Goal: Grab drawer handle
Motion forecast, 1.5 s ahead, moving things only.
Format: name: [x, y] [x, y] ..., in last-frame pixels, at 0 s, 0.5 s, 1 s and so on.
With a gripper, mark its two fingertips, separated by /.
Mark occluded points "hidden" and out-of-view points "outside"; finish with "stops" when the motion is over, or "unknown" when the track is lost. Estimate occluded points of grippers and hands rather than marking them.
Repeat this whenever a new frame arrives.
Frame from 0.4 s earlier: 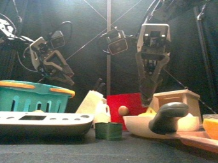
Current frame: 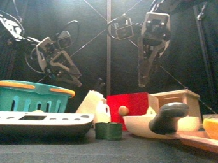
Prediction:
left gripper: [81, 75]/[81, 86] [111, 78]/[105, 91] [128, 89]/[117, 102] [133, 100]/[119, 112]
right gripper: [140, 86]/[143, 87] [148, 74]/[151, 81] [162, 83]/[164, 86] [166, 85]/[168, 87]

